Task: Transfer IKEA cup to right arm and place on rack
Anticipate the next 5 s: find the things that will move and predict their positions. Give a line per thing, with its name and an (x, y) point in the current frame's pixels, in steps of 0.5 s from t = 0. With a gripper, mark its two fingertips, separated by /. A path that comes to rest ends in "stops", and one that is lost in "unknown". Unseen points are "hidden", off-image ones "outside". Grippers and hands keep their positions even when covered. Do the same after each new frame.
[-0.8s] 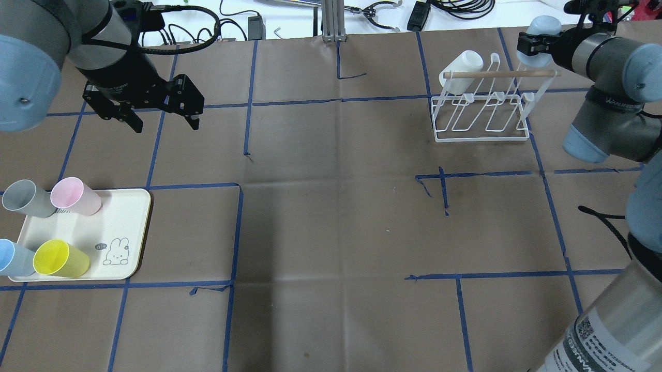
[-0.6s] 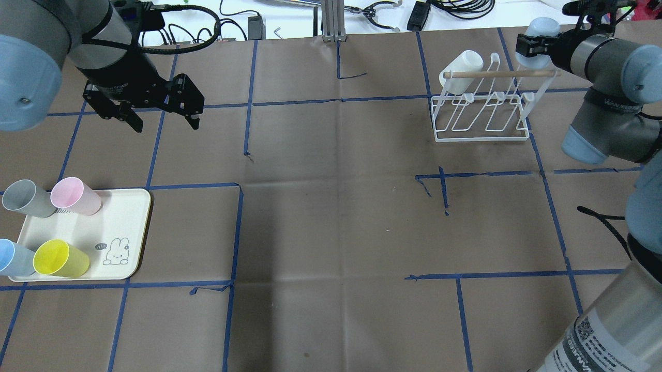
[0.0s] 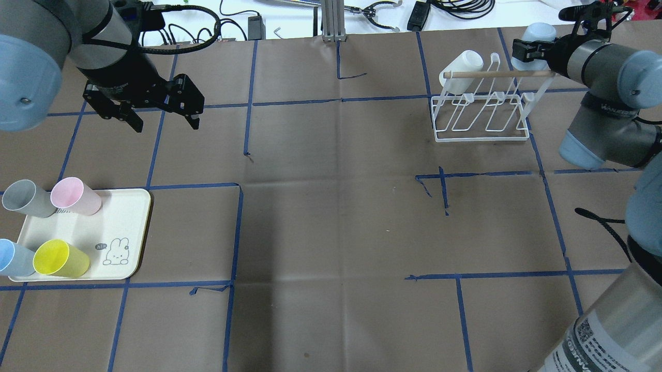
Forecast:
light blue cup: (534, 48) (517, 70) (520, 69) (519, 69) (517, 70) (517, 70) hidden hidden hidden hidden hidden
robot's right gripper: (516, 43)/(544, 40) (514, 43)/(550, 39) (515, 35)/(553, 31) (519, 37)/(558, 41) (505, 77)/(549, 83) (483, 115)/(539, 116) (462, 132)/(517, 131) (446, 137)/(501, 135) stops

